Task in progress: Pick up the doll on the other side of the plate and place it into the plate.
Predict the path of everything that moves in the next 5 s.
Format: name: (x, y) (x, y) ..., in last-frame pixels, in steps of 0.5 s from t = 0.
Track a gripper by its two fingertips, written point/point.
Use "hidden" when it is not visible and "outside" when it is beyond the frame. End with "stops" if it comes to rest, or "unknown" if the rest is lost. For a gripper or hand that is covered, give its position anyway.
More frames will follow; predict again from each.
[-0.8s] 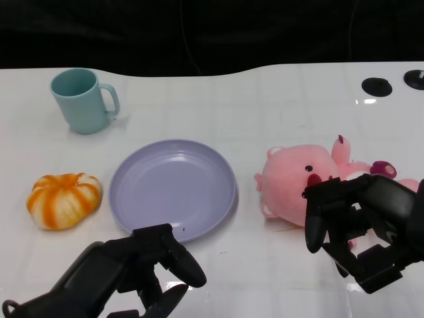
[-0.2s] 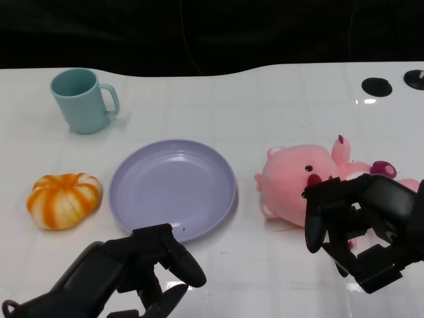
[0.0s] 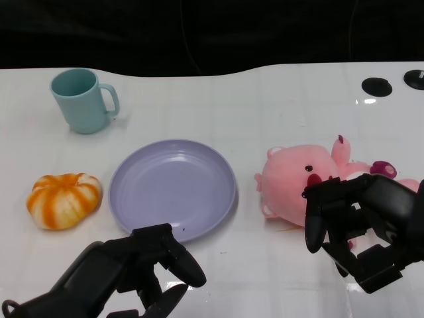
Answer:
pink plush doll: (329, 188) (329, 188) (329, 188) (329, 188) (329, 188) (329, 188) (329, 188) (328, 184) (326, 174) (324, 167) (321, 164)
left gripper: (187, 286)/(203, 284) (187, 286)/(203, 284) (187, 286)/(203, 284) (185, 285)/(201, 284) (184, 284)/(199, 283) (188, 283)/(203, 282) (192, 281)/(207, 280) (193, 281)/(207, 279) (192, 287)/(207, 285) (193, 297)/(208, 296) (195, 306)/(210, 305)
right gripper: (323, 245)/(313, 251) (322, 245)/(309, 249) (319, 239)/(295, 232) (327, 225)/(314, 186) (337, 211)/(336, 139) (345, 219)/(341, 145) (346, 214)/(344, 154) (338, 202)/(339, 160) (334, 190)/(336, 156) (330, 182)/(332, 150) (326, 180)/(327, 144)

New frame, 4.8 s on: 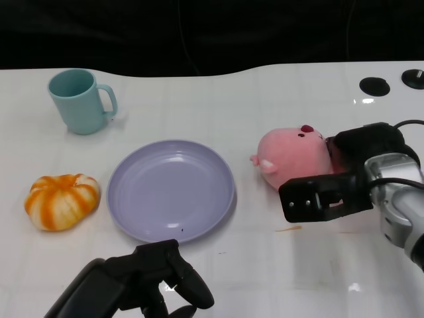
pink plush doll: (321, 165) (319, 163) (318, 156) (305, 140) (252, 129) (190, 138) (165, 162) (160, 180) stops
left gripper: (195, 306)/(211, 305) (194, 305)/(209, 305) (191, 304)/(207, 303) (191, 305)/(207, 304) (198, 308)/(214, 307) (206, 308)/(223, 308) (207, 306)/(224, 306) (204, 302)/(222, 302) (203, 297)/(221, 297) (200, 294)/(218, 293) (197, 293)/(214, 291)
right gripper: (327, 181)/(327, 146) (326, 178)/(325, 142) (328, 173)/(327, 135) (316, 158)/(315, 118) (265, 146)/(261, 104) (207, 148)/(199, 111) (182, 151)/(169, 111) (191, 155)/(171, 109) (222, 171)/(201, 133) (269, 200)/(247, 184) (297, 224)/(277, 220)

